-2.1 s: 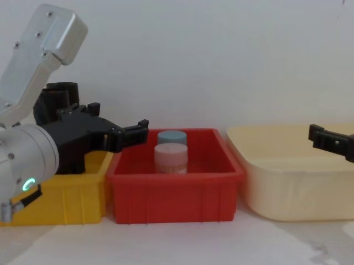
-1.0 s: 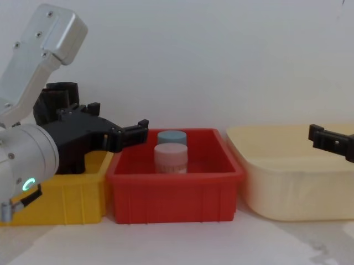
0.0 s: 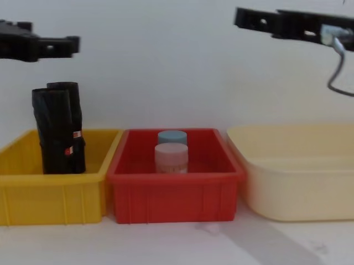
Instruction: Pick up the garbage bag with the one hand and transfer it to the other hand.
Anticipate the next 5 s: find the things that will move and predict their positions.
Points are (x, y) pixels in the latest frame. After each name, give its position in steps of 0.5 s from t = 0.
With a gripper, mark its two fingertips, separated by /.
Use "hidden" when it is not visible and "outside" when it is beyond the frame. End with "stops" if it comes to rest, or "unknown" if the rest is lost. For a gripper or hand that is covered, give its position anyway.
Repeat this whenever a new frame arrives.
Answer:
left gripper: (76, 46)/(29, 30) (30, 69)/(1, 60) (37, 84)/(10, 82) (53, 92)/(30, 91) (66, 100)/(45, 98) (67, 104)/(46, 101) (68, 106)/(47, 103) (68, 106)/(47, 103) (68, 106)/(47, 103) (68, 106)/(48, 103) (69, 105)/(53, 102)
right gripper: (237, 17)/(279, 19) (189, 27)/(226, 29) (174, 62)/(207, 62) (168, 81)/(199, 81) (161, 97)/(192, 96) (155, 118)/(185, 115) (146, 134)/(182, 126) (145, 143)/(181, 132) (146, 149)/(180, 138) (148, 155)/(179, 144) (151, 154)/(173, 146)

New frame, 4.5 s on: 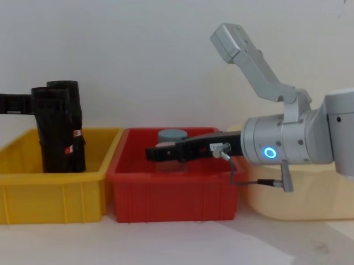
black garbage bag roll: (55, 138) (55, 138) (55, 137) (63, 114) (94, 57) (157, 17) (228, 18) (274, 38) (290, 45) (295, 48) (296, 49)
pink-lidded toothpick jar: (171, 167) (172, 167) (173, 167) (175, 141) (196, 80) (255, 33) (320, 40) (350, 97) (340, 158) stops
left gripper: (68, 106)/(48, 103) (68, 105)/(52, 102) (69, 105)/(57, 102) (77, 81)/(66, 79) (107, 27)/(96, 27) (170, 0)/(159, 0) (241, 0)/(230, 0) (289, 1)/(277, 2) (307, 4)/(295, 7) (312, 6)/(300, 9) (314, 7)/(302, 11)
right gripper: (148, 155)/(180, 144) (151, 154)/(173, 146) (154, 154)/(167, 148) (157, 126)/(166, 122) (181, 59)/(188, 59) (240, 10)/(247, 12) (308, 15)/(315, 17) (348, 43)/(353, 44) outside (323, 46)/(332, 48) (294, 52)/(304, 50)

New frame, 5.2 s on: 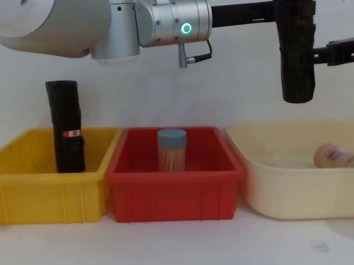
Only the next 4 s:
black garbage bag roll: (296, 49) (296, 49) (296, 49) (294, 49) (295, 48) (315, 46) (353, 109) hidden hidden
left gripper: (315, 8)/(303, 11) (315, 8)/(303, 11) (315, 8)/(303, 11) (315, 8)/(303, 11) (318, 7)/(297, 12) (321, 7)/(292, 13) stops
right gripper: (285, 59)/(296, 55) (279, 58)/(289, 56) (272, 58)/(282, 56) (271, 57)/(279, 56) (273, 56)/(281, 55) (293, 55)/(301, 54) (339, 57)/(348, 55) outside outside

